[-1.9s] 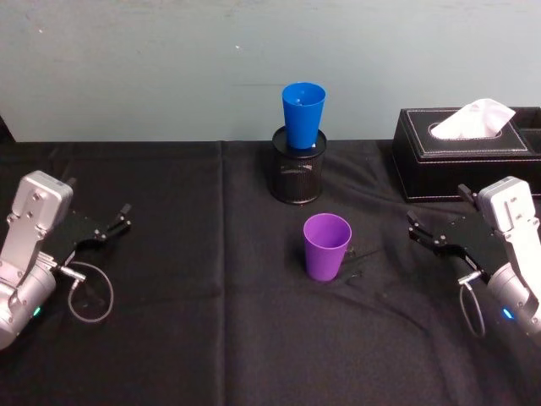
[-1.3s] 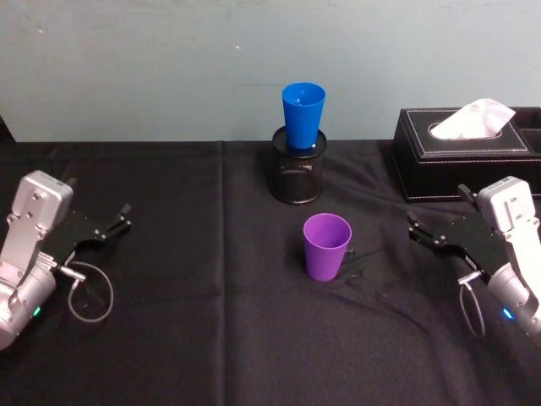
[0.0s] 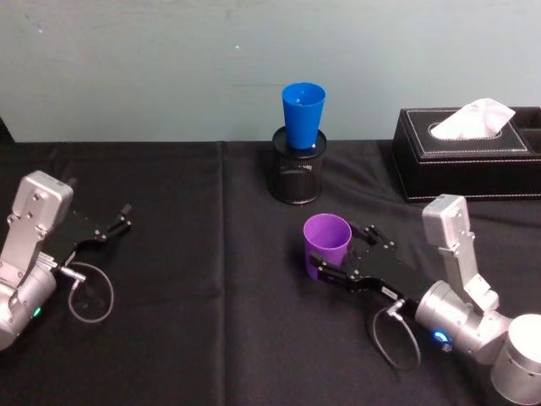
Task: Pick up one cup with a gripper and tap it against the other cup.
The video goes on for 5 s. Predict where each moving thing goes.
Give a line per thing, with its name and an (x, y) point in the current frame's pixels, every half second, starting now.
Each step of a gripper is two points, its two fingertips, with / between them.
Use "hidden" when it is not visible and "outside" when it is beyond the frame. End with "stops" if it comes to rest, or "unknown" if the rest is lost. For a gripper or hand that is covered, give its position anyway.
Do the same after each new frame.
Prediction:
purple plastic cup: (326, 246) (326, 245) (327, 239) (327, 226) (328, 213) (328, 207) stops
robot's right gripper: (312, 256)/(348, 226) (300, 249)/(336, 222) (306, 240)/(333, 221) (304, 208)/(333, 188) stops

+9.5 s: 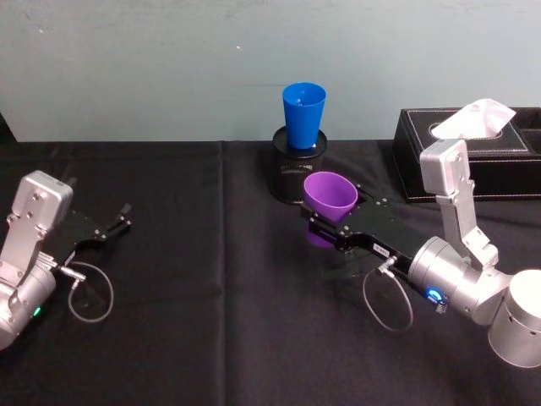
purple plastic cup: (328, 208) (328, 206) (323, 183) (318, 159) (312, 144) (312, 136) stops
robot's right gripper: (305, 207)/(334, 187) (305, 206)/(334, 186) (302, 180)/(329, 162) (299, 151)/(328, 137) (290, 139)/(319, 126) (291, 130)/(321, 118) stops

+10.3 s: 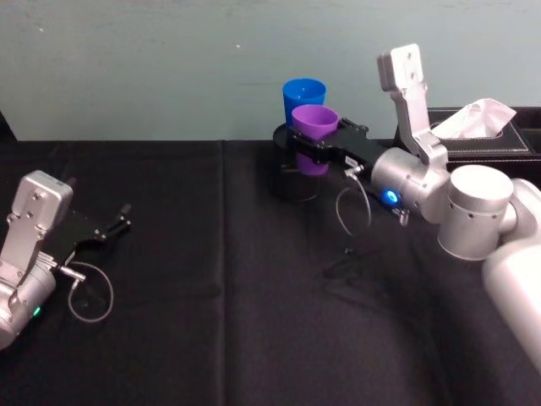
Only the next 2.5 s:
purple plastic cup: (314, 139) (325, 203) (323, 234) (324, 241) stops
robot's right gripper: (293, 133)/(323, 121) (304, 203)/(333, 186) (302, 234)/(331, 217) (297, 231)/(335, 211) (329, 190)/(375, 171) (378, 181)/(427, 170)

